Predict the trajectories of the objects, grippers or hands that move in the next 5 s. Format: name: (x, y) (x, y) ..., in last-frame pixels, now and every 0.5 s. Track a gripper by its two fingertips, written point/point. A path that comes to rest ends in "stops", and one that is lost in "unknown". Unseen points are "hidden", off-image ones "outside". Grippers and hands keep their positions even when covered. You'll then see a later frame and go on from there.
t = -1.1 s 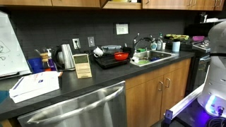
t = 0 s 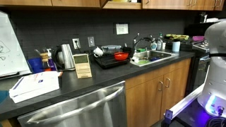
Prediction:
wooden cabinet door: (103, 3) (103, 3) (103, 3) (103, 3) (104, 3) (104, 3) (105, 2) (106, 2) (107, 2) (108, 2) (110, 2)

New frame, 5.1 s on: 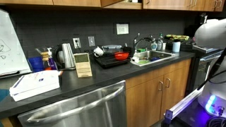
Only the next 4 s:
wooden cabinet door: (111, 2) (115, 2) (121, 2) (126, 3) (122, 4) stops
gripper: outside outside outside outside outside outside outside outside (153, 11)/(145, 13)

